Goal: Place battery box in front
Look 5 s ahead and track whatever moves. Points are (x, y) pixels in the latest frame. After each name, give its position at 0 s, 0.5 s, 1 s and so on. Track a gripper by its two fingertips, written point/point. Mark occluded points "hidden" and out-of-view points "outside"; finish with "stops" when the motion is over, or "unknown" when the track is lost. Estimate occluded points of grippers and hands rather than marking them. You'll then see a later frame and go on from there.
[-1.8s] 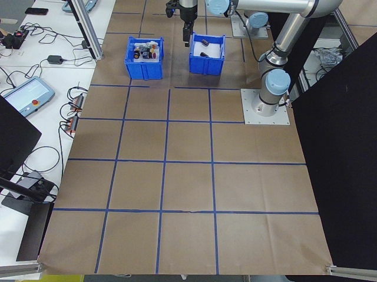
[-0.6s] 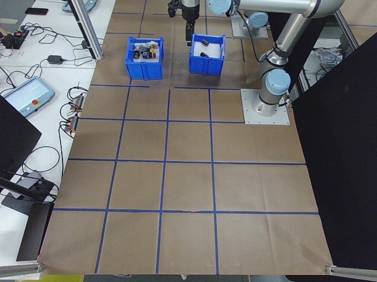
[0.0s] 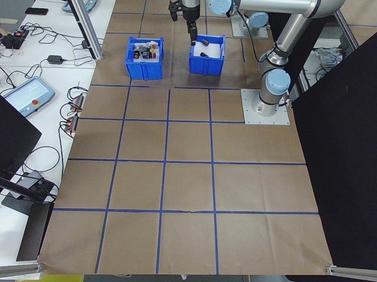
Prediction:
blue bin with batteries: (207, 55) (207, 55) (207, 55) (207, 55) (207, 55) (207, 55) (207, 55) (207, 54) (208, 54) (202, 54) (186, 55)
blue bin with colorful push buttons: (144, 58) (144, 58) (144, 58) (144, 58) (144, 58) (144, 58) (145, 58) (144, 52) (140, 34) (141, 20) (152, 13)
left gripper: outside outside outside (151, 25)/(167, 28) (155, 43)/(172, 44) (155, 51)/(171, 52) (157, 54)/(168, 55) (158, 46)/(162, 46) (154, 26)/(158, 26) (152, 14)/(156, 14) outside
right gripper: (194, 45)/(191, 38) (209, 43)/(196, 36) (223, 41)/(207, 37) (232, 40)/(214, 39) (235, 42)/(218, 41) (234, 46)/(218, 46) (230, 49)/(219, 50) (226, 51)/(220, 52) (226, 50)/(222, 50) (220, 49)/(217, 49) (205, 50)/(201, 50)

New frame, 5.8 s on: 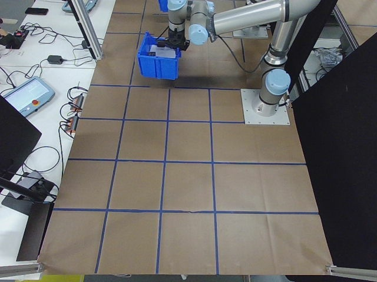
blue bin with batteries: (159, 58) (151, 52) (142, 46) (142, 47) (144, 49) (146, 51) stops
blue bin with colorful push buttons: (171, 1) (177, 1) (182, 1) (186, 4) (189, 7) (191, 11) (195, 17) (199, 25) (202, 33) (199, 41) (199, 45)
left gripper: outside outside outside outside outside outside outside outside (216, 24)/(219, 25) (214, 33)/(218, 34) (212, 38)/(219, 39)
right gripper: (178, 52)/(175, 52) (169, 46)/(165, 46) (159, 40)/(155, 40) (158, 39)/(152, 38) (160, 39)/(150, 37) (161, 39)/(148, 36) (161, 43)/(150, 38) (160, 49)/(155, 42) (162, 52)/(161, 43) (174, 44)/(175, 36) (179, 43)/(180, 36)

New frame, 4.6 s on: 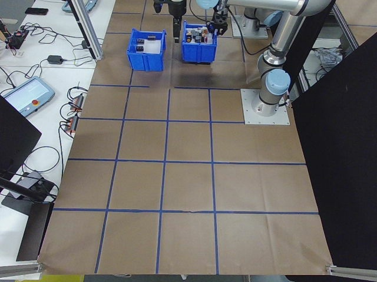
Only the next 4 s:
left gripper: (213, 35)/(217, 35) (212, 39)/(220, 39) (211, 42)/(221, 42) outside outside outside outside outside outside

